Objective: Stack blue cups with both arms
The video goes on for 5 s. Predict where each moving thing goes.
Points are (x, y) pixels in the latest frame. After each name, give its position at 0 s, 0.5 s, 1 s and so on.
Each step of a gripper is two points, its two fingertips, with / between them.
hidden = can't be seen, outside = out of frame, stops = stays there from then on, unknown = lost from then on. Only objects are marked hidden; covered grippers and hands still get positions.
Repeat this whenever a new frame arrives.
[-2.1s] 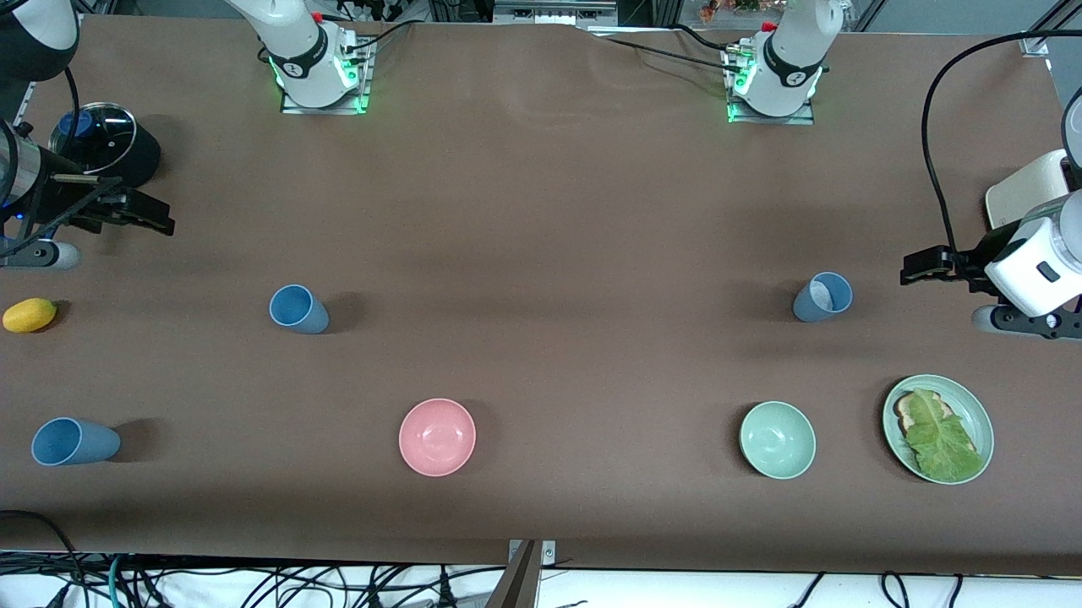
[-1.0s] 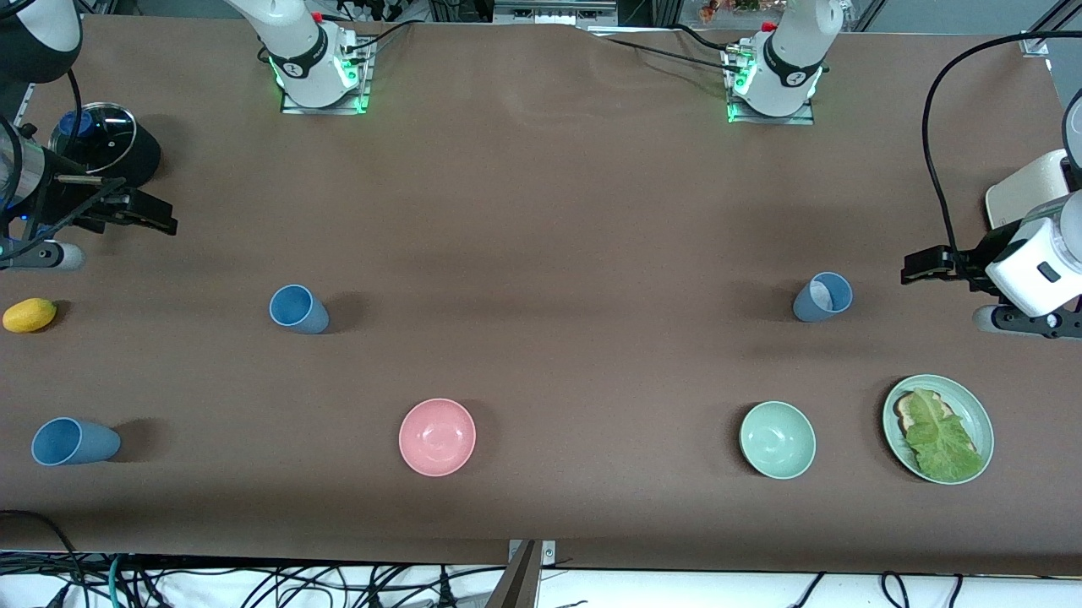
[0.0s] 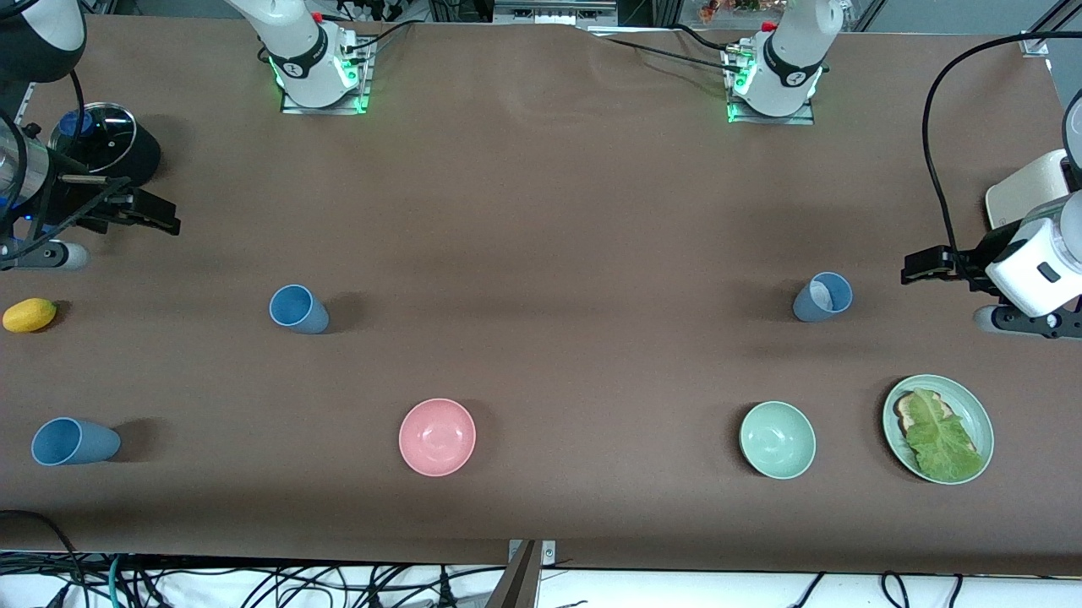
pale blue cup: (822, 297) (822, 297) (822, 297) (822, 297) (822, 297) (822, 297) (822, 297) (817, 298) (806, 299) (796, 300) (746, 298)
robot's left gripper: (906, 277)/(969, 283) (906, 277)/(969, 283) (905, 277)/(968, 282) (904, 277)/(967, 282) (904, 277)/(967, 283) (887, 291)/(946, 296) (857, 307)/(908, 309) (840, 294)/(887, 296) (829, 292)/(866, 294) (836, 300)/(838, 300) (766, 295)/(767, 295)
robot's right gripper: (109, 227)/(175, 229) (109, 227)/(175, 229) (108, 229)/(174, 230) (107, 241)/(172, 243) (137, 268)/(198, 269) (173, 294)/(229, 295) (212, 308)/(263, 309) (241, 292)/(286, 293) (242, 291)/(287, 293) (247, 301)/(289, 302) (268, 306)/(283, 307)

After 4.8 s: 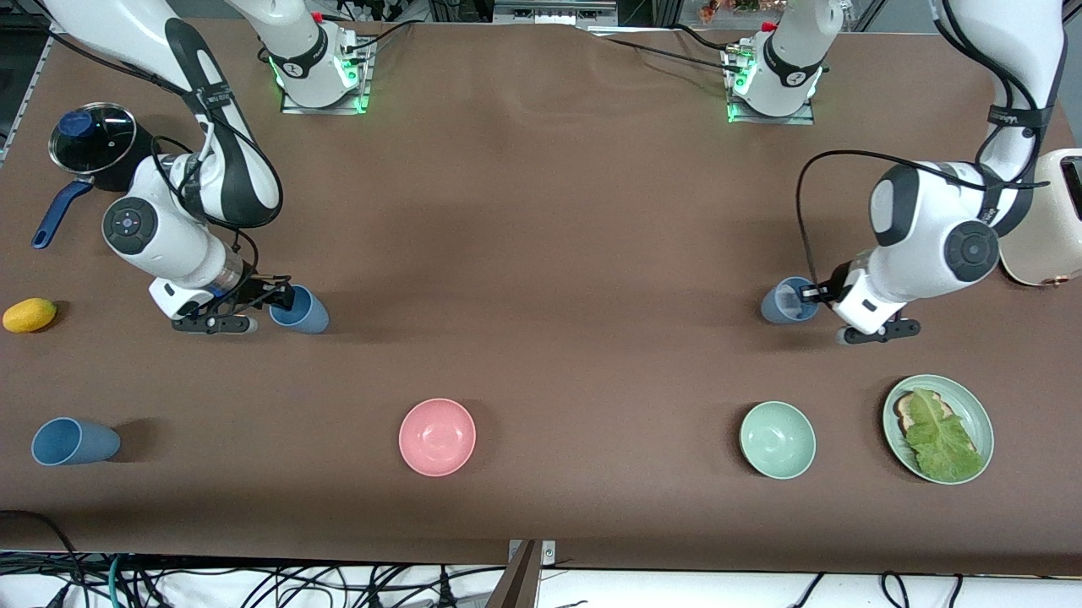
blue cup: (299, 309) (300, 309) (304, 310) (335, 312) (446, 291) (546, 270) (590, 263) (590, 272) (590, 278) (590, 286) (591, 288)
pale blue cup: (790, 301) (685, 296) (608, 295) (592, 301) stops
robot's left gripper: (807, 298)/(807, 298) (689, 280)/(690, 280) (617, 290)/(618, 290) (605, 294)/(609, 292) (634, 319)/(673, 306) (741, 327)/(791, 317) (850, 312)/(901, 310) (898, 268)/(958, 266) (899, 262)/(961, 260) stops
robot's right gripper: (259, 305)/(287, 306) (279, 308)/(281, 308) (273, 310)/(276, 310) (305, 313)/(308, 313) (421, 300)/(424, 300) (532, 252)/(534, 253) (572, 249)/(574, 251) (570, 255)/(573, 256) (570, 261)/(572, 262) (570, 269)/(574, 272) (489, 283)/(521, 297)

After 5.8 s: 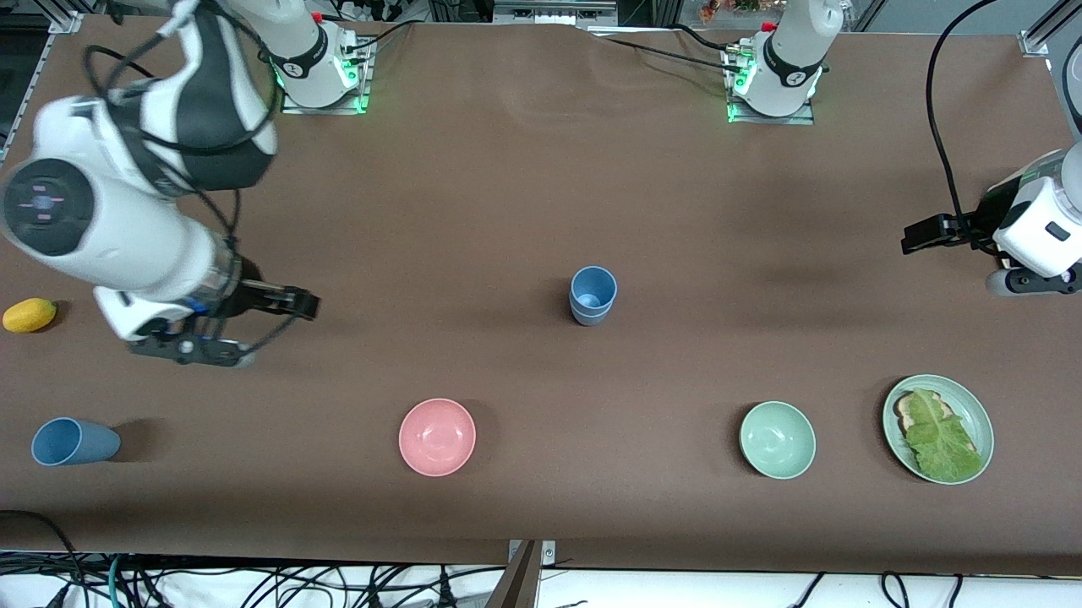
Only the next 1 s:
robot's right gripper: (247, 304)/(307, 313) (139, 247)/(200, 250) (134, 225)/(198, 227)

